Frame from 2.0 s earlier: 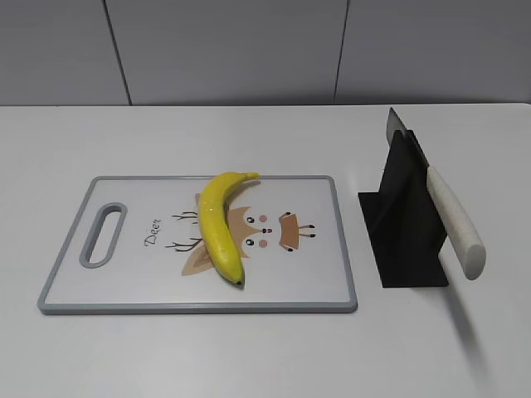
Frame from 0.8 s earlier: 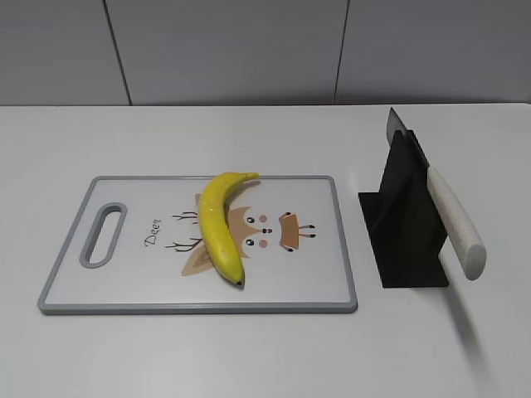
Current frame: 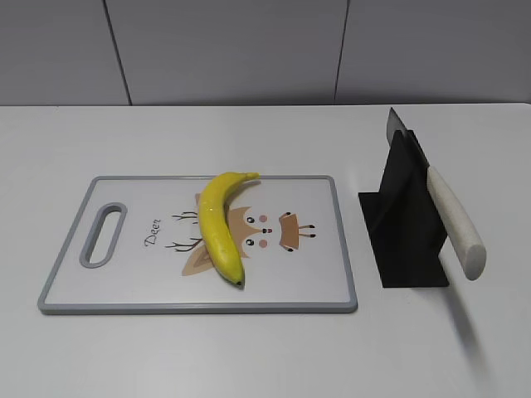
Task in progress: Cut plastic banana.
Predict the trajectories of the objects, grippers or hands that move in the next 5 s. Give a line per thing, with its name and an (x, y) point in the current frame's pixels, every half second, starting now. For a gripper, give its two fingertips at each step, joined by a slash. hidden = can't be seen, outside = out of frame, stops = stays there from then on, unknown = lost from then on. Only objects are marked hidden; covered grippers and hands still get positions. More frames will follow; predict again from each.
white-handled knife: (433, 189) (433, 189) (433, 189) (433, 189) (433, 189) (450, 168) (420, 128) (348, 132) (298, 135) (260, 138) (249, 136)
robot's left gripper: outside outside outside outside outside outside outside outside (33, 97)/(43, 154) (148, 91)/(142, 135) (179, 117)/(175, 148)
robot's right gripper: outside outside (525, 169)/outside (439, 240)/(496, 234) (433, 257)/(465, 255) (463, 231)/(483, 230) (490, 197)/(506, 191) (456, 187)/(461, 174) (406, 166)/(405, 154) (353, 157)/(351, 147) (346, 155)/(345, 145)

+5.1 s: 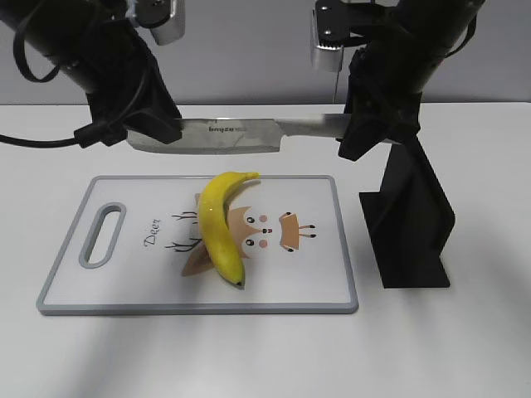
white-handled knife: (247, 134) (248, 161) (244, 190) (244, 184) (251, 148) (290, 116) (362, 96) (420, 100) (444, 141) (446, 166) (436, 180)
robot's left gripper: (179, 121)/(177, 141) (179, 162)/(179, 163) (177, 203)/(177, 204) (181, 199)/(181, 201) (168, 144)/(168, 146) (161, 80)/(173, 131) (43, 62)/(84, 92) outside outside outside outside
robot's right gripper: (344, 156)/(342, 146) (336, 176)/(334, 166) (323, 215)/(322, 206) (326, 212)/(325, 202) (338, 155)/(336, 144) (361, 141)/(363, 131) (401, 114)/(411, 107) (452, 155)/(470, 152) (462, 193)/(481, 192) (459, 222)/(478, 222) (445, 233)/(463, 233)

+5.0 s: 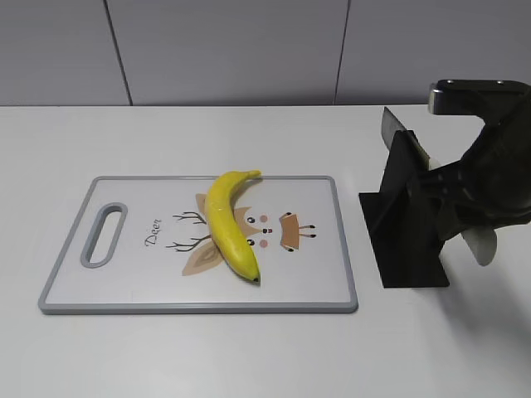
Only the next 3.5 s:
robot's right gripper: (444, 233)/(463, 233) (424, 235)/(480, 235) (494, 239)/outside outside outside outside stops

